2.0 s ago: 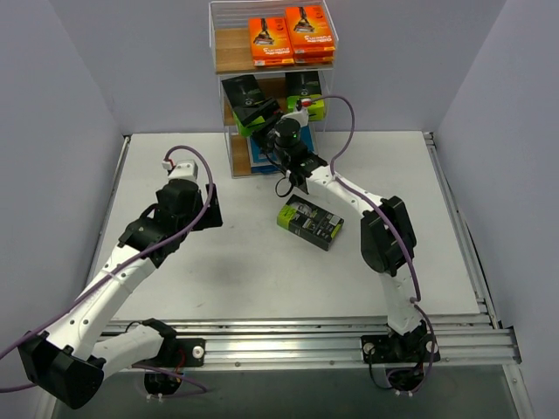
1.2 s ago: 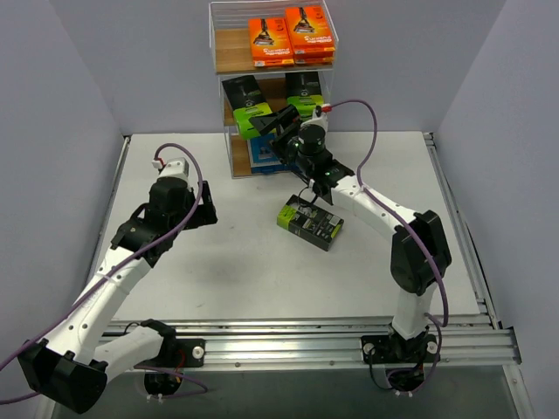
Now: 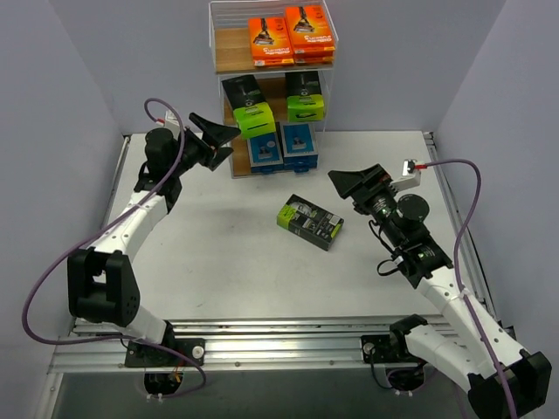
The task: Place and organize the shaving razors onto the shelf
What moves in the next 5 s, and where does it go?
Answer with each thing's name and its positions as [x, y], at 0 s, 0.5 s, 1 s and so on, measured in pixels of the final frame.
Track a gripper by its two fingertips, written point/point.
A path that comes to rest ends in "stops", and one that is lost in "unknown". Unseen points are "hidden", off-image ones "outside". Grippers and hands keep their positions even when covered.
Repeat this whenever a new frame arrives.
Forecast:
black and green razor box: [248, 107] [248, 107] [249, 107] [250, 107] [250, 107] [257, 108] [267, 107] [272, 105] stops
robot's left gripper: [232, 148]/[239, 130] [233, 145]/[240, 124] [235, 136]/[240, 117] [239, 130]/[242, 116] [240, 129]/[242, 117] [244, 130]/[248, 117] [255, 127]/[259, 115] [258, 123]/[263, 112] [259, 122]/[264, 110] [258, 125]/[266, 107] [252, 129]/[261, 112]
robot's right gripper: [331, 172]/[347, 185] [345, 171]/[358, 185] [343, 173]/[355, 188] [342, 175]/[354, 190] [342, 176]/[354, 191] [341, 177]/[353, 193] [341, 179]/[353, 195] stops

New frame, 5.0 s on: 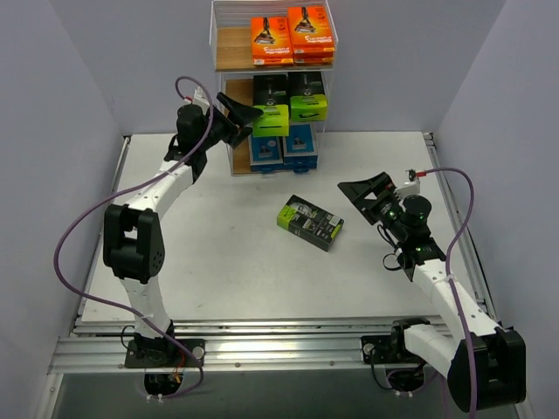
black and green razor box: [271, 105] [271, 105] [271, 105] [270, 104] [269, 101] [269, 96] stops
robot's left gripper: [252, 128]/[261, 111] [241, 135]/[256, 120] [181, 145]/[209, 136] [173, 175]/[205, 171] [175, 174]/[208, 173] [177, 174]/[211, 174] [177, 174]/[211, 174] [173, 174]/[207, 173] [189, 178]/[220, 177] [244, 207]/[269, 209] [271, 210]/[295, 210]
robot's right gripper: [340, 184]/[353, 199] [341, 178]/[354, 188] [301, 152]/[302, 153] [271, 136]/[273, 137] [266, 132]/[268, 132] [268, 127]/[270, 127] [276, 116]/[278, 117] [283, 132]/[285, 133] [323, 162]/[338, 169] [335, 222]/[353, 231] [336, 240]/[350, 249]

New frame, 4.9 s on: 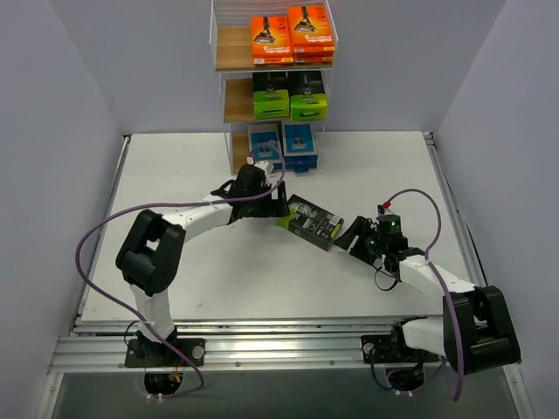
black and green razor box: [310, 222] [310, 222] [309, 220] [311, 210] [312, 217] stops
robot's left gripper: [265, 213]/[289, 212] [278, 200]/[302, 200] [282, 207]/[302, 207] [298, 187]/[318, 187] [328, 207]/[347, 211] [320, 206]/[341, 211] [285, 161]/[310, 165] [205, 168]/[234, 167] [196, 172]/[226, 171] stops
robot's right gripper: [336, 243]/[350, 251] [337, 236]/[348, 244] [335, 235]/[344, 241] [334, 229]/[343, 236] [322, 225]/[333, 231] [323, 229]/[334, 235] [329, 208]/[342, 215] [325, 161]/[346, 160] [293, 201]/[322, 189] [298, 206]/[326, 194] [302, 210]/[319, 203]

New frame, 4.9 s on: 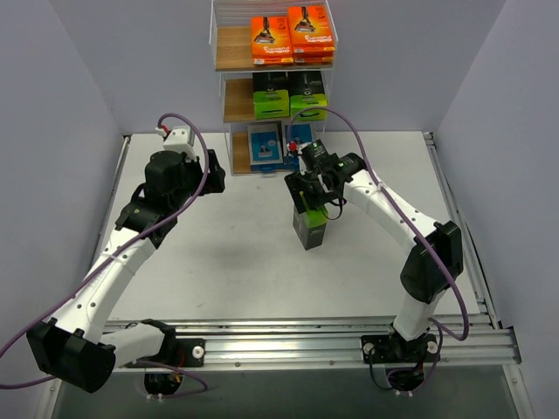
black and green razor box: [310, 218] [310, 218] [304, 184] [297, 149] [299, 132] [305, 117] [306, 114] [304, 108] [304, 100] [305, 92] [307, 87]
robot's left gripper: [193, 173]/[223, 172] [193, 173]/[223, 172] [190, 173]/[221, 172] [186, 172]/[217, 170] [185, 172]/[216, 170] [189, 172]/[220, 171] [195, 173]/[227, 174] [198, 174]/[230, 176] [202, 175]/[235, 178] [205, 176]/[238, 180] [206, 176]/[239, 181]
robot's right gripper: [300, 210]/[322, 201] [302, 211]/[317, 203] [301, 191]/[316, 188] [318, 142]/[328, 150] [321, 129]/[326, 141] [327, 118]/[330, 131] [325, 116]/[327, 128] [315, 118]/[317, 129] [313, 106]/[314, 118] [308, 97]/[311, 110] [309, 93]/[313, 107]

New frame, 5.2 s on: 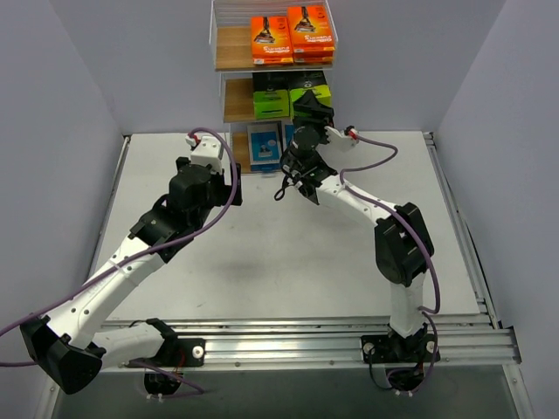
robot's right gripper: [310, 92]/[314, 109] [302, 83]/[310, 110] [301, 82]/[310, 112] [298, 85]/[309, 114] [302, 86]/[314, 115] [313, 79]/[324, 110] [308, 87]/[319, 117] [299, 93]/[310, 121] [297, 87]/[307, 114] [303, 90]/[313, 118] [315, 105]/[319, 114]

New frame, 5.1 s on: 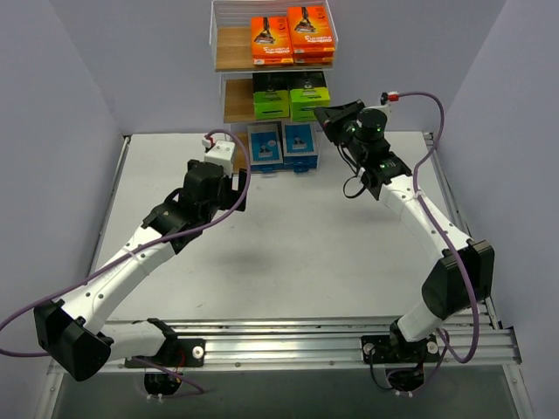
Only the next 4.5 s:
robot's left gripper: [211, 183]/[242, 190] [210, 183]/[241, 189] [209, 183]/[241, 190] [208, 183]/[239, 189] [208, 183]/[239, 189] [208, 183]/[239, 189] [204, 182]/[235, 187] [198, 179]/[231, 184] [178, 210]/[211, 212] [171, 212]/[205, 214]
robot's right gripper: [315, 109]/[316, 111] [305, 116]/[305, 118] [304, 105]/[305, 106] [305, 101]/[305, 103] [304, 101]/[304, 103] [303, 100]/[304, 102] [304, 103]/[305, 105] [317, 119]/[327, 130] [341, 166]/[370, 174] [359, 177]/[394, 184]

